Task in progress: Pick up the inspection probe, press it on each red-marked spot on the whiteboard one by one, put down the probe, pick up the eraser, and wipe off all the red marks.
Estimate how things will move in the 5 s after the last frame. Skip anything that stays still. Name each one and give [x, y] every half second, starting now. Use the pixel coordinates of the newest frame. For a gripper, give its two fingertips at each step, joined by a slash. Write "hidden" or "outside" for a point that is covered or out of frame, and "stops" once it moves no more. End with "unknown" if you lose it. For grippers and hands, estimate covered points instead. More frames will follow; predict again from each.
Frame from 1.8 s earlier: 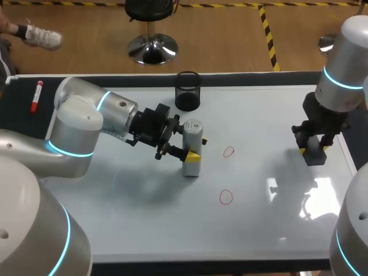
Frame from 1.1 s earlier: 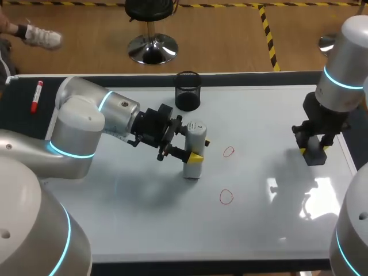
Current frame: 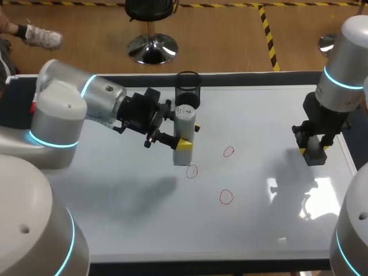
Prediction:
grey cylindrical inspection probe: [184, 135] [159, 133] [134, 133] [118, 134] [107, 136] [99, 137] stops
black whiteboard eraser: [313, 151] [313, 151] [313, 151] [313, 151] [313, 151] [313, 151] [313, 152] [310, 153] [297, 160] [279, 165] [254, 169]
robot's left gripper: [200, 129]/[195, 144] [176, 126]/[171, 141] [148, 124]/[143, 139] [131, 126]/[127, 141] [117, 128]/[112, 143] [114, 128]/[109, 143] stops
robot's right gripper: [301, 153]/[317, 151] [301, 153]/[317, 151] [301, 153]/[317, 151] [302, 153]/[317, 151] [301, 153]/[317, 151] [302, 153]/[317, 151] [302, 153]/[317, 151] [299, 154]/[315, 154] [287, 159]/[304, 159] [270, 165]/[287, 165] [244, 169]/[261, 168]

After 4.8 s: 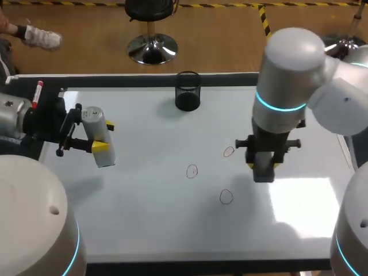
black whiteboard eraser: [263, 167] [239, 171] [216, 174] [196, 175] [182, 172] [178, 173] [179, 176] [189, 172] [202, 168] [204, 167] [192, 170]
robot's right gripper: [254, 167]/[271, 167] [230, 171]/[247, 170] [207, 175]/[224, 174] [187, 174]/[203, 172] [173, 172]/[189, 170] [169, 174]/[185, 172] [170, 177]/[185, 175] [178, 173]/[194, 173] [194, 169]/[209, 169] [195, 166]/[211, 166] [184, 169]/[200, 169]

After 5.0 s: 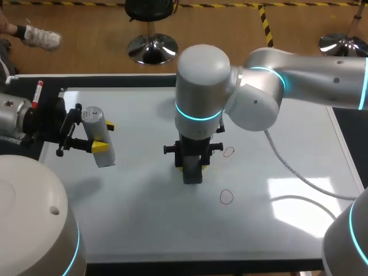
black whiteboard eraser: [192, 170] [188, 172] [190, 173] [201, 171] [210, 169] [218, 171] [238, 173] [262, 175] [281, 176] [297, 176] [312, 176]
robot's right gripper: [184, 169]/[200, 169] [173, 175]/[189, 174] [181, 174]/[196, 173] [194, 172]/[209, 172] [201, 167]/[217, 166] [206, 170]/[223, 168] [224, 174]/[241, 173] [248, 177]/[266, 175] [275, 178]/[292, 175] [299, 174]/[316, 173] [304, 174]/[320, 174]

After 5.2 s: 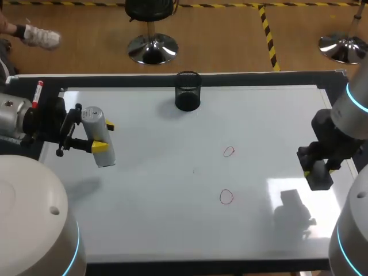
grey cylindrical inspection probe: [99, 137] [102, 139] [113, 144] [130, 149] [151, 154] [172, 157] [193, 160] [207, 163] [216, 166] [223, 169] [225, 170]
robot's left gripper: [114, 128]/[109, 143] [114, 127]/[110, 142] [126, 134]/[123, 150] [143, 139]/[140, 155] [167, 143]/[165, 160] [187, 148]/[184, 165] [210, 154]/[206, 171] [230, 155]/[224, 172] [240, 159]/[234, 175] [239, 163]/[233, 178] [239, 165]/[233, 180]

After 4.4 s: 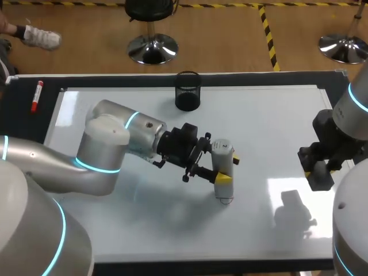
grey cylindrical inspection probe: [223, 168] [225, 170] [226, 172] [228, 173] [227, 173] [227, 174] [227, 174] [227, 174] [228, 175] [228, 168] [225, 162]
robot's left gripper: [240, 162]/[233, 178] [239, 164]/[233, 180] [241, 167]/[235, 181] [244, 168]/[238, 183] [243, 168]/[237, 184] [243, 169]/[237, 184] [243, 169]/[237, 184] [243, 169]/[237, 184] [244, 169]/[239, 184] [245, 163]/[239, 178] [243, 155]/[237, 171]

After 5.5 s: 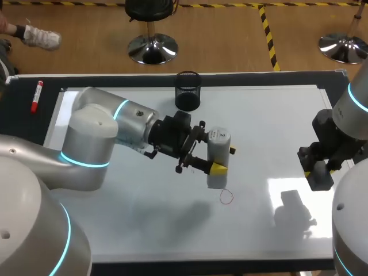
grey cylindrical inspection probe: [218, 158] [198, 154] [172, 156] [146, 158] [122, 163] [103, 169] [97, 170] stops
black whiteboard eraser: [319, 176] [319, 176] [319, 176] [319, 176] [319, 176] [319, 176] [319, 176] [319, 176] [314, 184] [302, 197] [276, 202]
robot's left gripper: [236, 152]/[230, 168] [217, 147]/[211, 164] [186, 146]/[180, 164] [162, 147]/[156, 166] [138, 153]/[132, 172] [119, 157]/[114, 176] [113, 160]/[107, 179] stops
robot's right gripper: [305, 175]/[321, 174] [305, 175]/[321, 174] [305, 175]/[321, 174] [305, 175]/[321, 174] [305, 175]/[321, 174] [305, 175]/[321, 174] [305, 175]/[321, 174] [305, 175]/[321, 174] [302, 182]/[319, 182] [289, 195]/[306, 196] [263, 200]/[281, 200]

